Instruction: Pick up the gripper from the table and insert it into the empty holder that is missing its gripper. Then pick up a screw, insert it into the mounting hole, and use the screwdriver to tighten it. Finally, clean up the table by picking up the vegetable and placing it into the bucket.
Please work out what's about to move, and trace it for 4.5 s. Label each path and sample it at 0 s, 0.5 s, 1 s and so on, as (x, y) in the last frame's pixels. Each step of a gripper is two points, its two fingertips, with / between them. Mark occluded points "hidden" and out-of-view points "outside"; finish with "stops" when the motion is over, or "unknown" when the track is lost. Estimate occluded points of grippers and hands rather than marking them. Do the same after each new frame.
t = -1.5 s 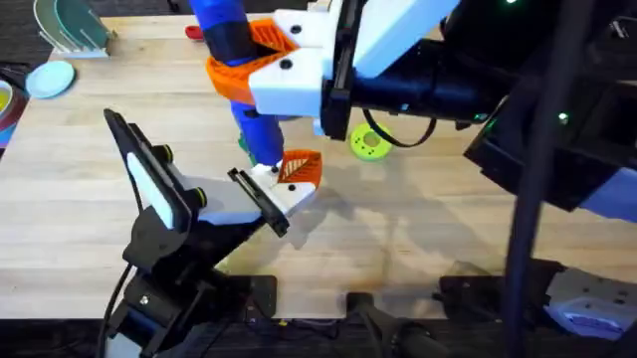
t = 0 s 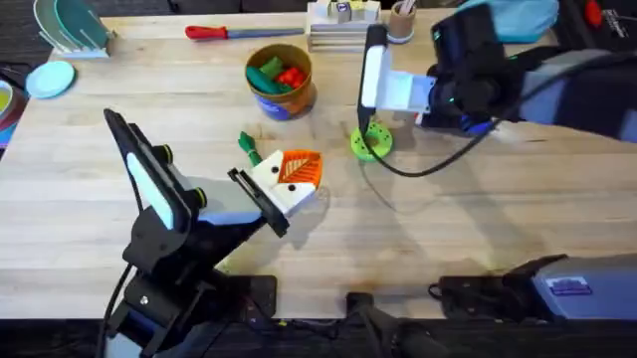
blue electric screwdriver: (454, 115) (444, 115) (433, 106) (432, 103) hidden hidden hidden hidden hidden hidden
green toy asparagus: (252, 152) (252, 152) (252, 152) (252, 152) hidden (252, 152) (252, 152) (256, 139) (265, 107) (275, 75)
left gripper: (318, 152)/(321, 155) (318, 152)/(321, 155) (311, 145)/(330, 162) (283, 131)/(332, 161) (243, 121)/(307, 134) (221, 132)/(284, 131) (220, 152)/(276, 141) (229, 143)/(277, 131) (246, 107)/(279, 97) (262, 70)/(280, 64)
right gripper: (438, 118)/(440, 99) (426, 125)/(430, 100) (407, 112)/(413, 90) (397, 96)/(402, 88) (388, 98)/(392, 91) (384, 101)/(388, 94) stops

